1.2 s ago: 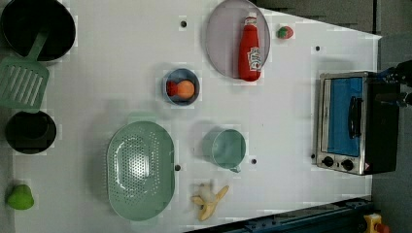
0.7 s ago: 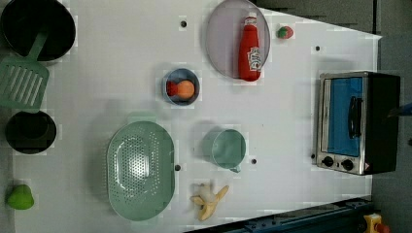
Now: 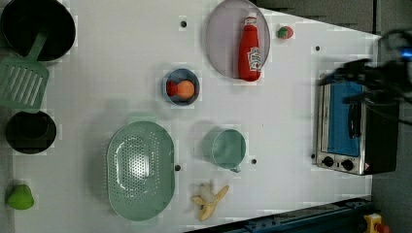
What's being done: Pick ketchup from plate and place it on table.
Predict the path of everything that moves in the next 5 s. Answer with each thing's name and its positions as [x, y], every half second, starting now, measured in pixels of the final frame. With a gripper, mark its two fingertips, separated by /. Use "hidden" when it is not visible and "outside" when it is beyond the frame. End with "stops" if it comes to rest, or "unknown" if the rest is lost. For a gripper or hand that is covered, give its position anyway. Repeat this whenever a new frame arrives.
red ketchup bottle: [250, 50] [250, 50] [250, 50] [250, 49] [251, 48] [276, 44] [330, 51] [353, 83] [323, 105] [294, 114] [278, 115]
black robot gripper: [319, 83]/[342, 100] [280, 74]/[303, 86] [251, 65]/[271, 72] [239, 61]/[255, 65] [238, 59]/[251, 63] [263, 57]/[278, 61] [316, 63]/[331, 67] [338, 92]/[352, 96] [310, 112]/[323, 116] [283, 119]/[298, 126] [286, 113]/[305, 124]

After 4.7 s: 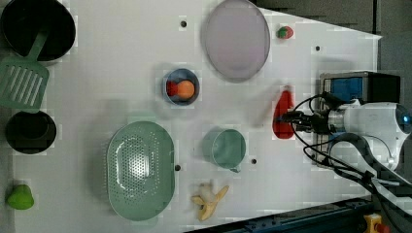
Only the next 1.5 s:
red ketchup bottle: [284, 115] [273, 115] stops
black robot gripper: [276, 118]/[293, 127] [296, 109]/[314, 122] [335, 97]/[352, 118] [362, 89]/[380, 115]

